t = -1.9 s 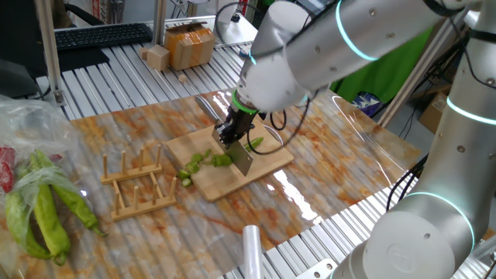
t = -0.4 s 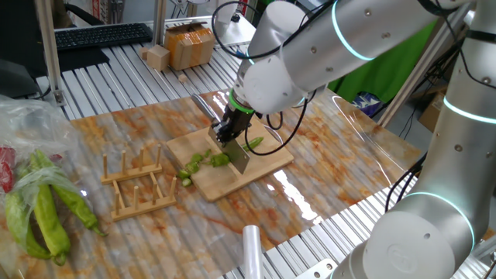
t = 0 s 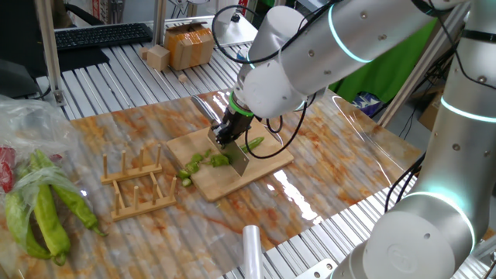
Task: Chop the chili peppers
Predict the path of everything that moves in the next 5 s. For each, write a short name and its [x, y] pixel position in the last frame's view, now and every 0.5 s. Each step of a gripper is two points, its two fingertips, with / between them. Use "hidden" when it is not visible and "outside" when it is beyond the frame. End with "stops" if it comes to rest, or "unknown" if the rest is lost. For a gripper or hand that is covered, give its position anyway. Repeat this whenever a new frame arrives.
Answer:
steel cleaver: [223, 143] [223, 143] [221, 143] [219, 143] [220, 142] [219, 143] [216, 144] [216, 143] [218, 139] [220, 134] [223, 131]
gripper: [221, 147]/[221, 147] [220, 148]/[220, 148] [216, 146]/[217, 146] [218, 146]/[219, 146] [218, 145]/[218, 145] [217, 149]/[218, 149] [214, 149]/[215, 148] [214, 148]/[214, 147] [215, 146]/[215, 146] [217, 140]/[217, 140] [222, 136]/[222, 136]

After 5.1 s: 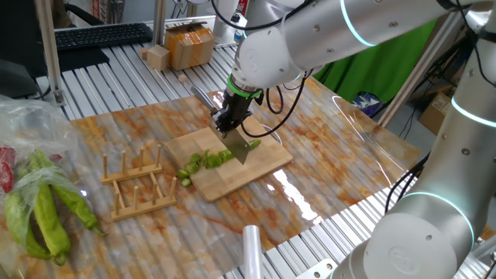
steel cleaver: [224, 131] [226, 132] [224, 140] [222, 141] [223, 142] [222, 142] [223, 139] [225, 135] [227, 132] [230, 132] [228, 137]
gripper: [222, 136]/[222, 136] [223, 137]/[224, 136] [221, 145]/[221, 145] [220, 146]/[221, 146] [220, 147]/[221, 147] [219, 146]/[219, 146] [218, 142]/[218, 142] [220, 139]/[220, 139] [226, 137]/[226, 137] [228, 136]/[228, 136] [226, 141]/[226, 141]

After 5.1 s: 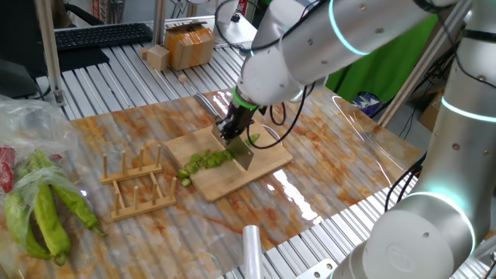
steel cleaver: [227, 139] [226, 140] [227, 141] [223, 140] [223, 142] [223, 142] [221, 142] stops
gripper: [225, 143]/[225, 143] [224, 143]/[225, 143] [225, 146]/[226, 146] [220, 145]/[221, 145] [221, 146]/[222, 146] [221, 146]/[221, 146] [215, 145]/[215, 145] stops

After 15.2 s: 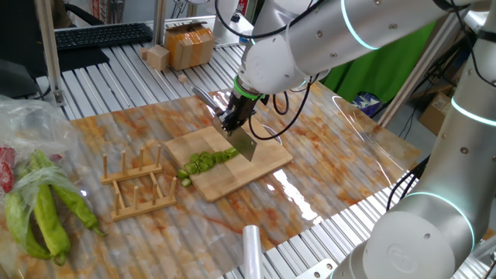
steel cleaver: [229, 131] [227, 135] [226, 139] [226, 139] [226, 139] [225, 139] [225, 139] [225, 139] [225, 140] stops
gripper: [227, 134]/[227, 134] [225, 140]/[225, 140] [224, 143]/[224, 143] [224, 143]/[225, 143] [222, 142]/[222, 142] [222, 141]/[222, 141] [223, 142]/[223, 142] stops

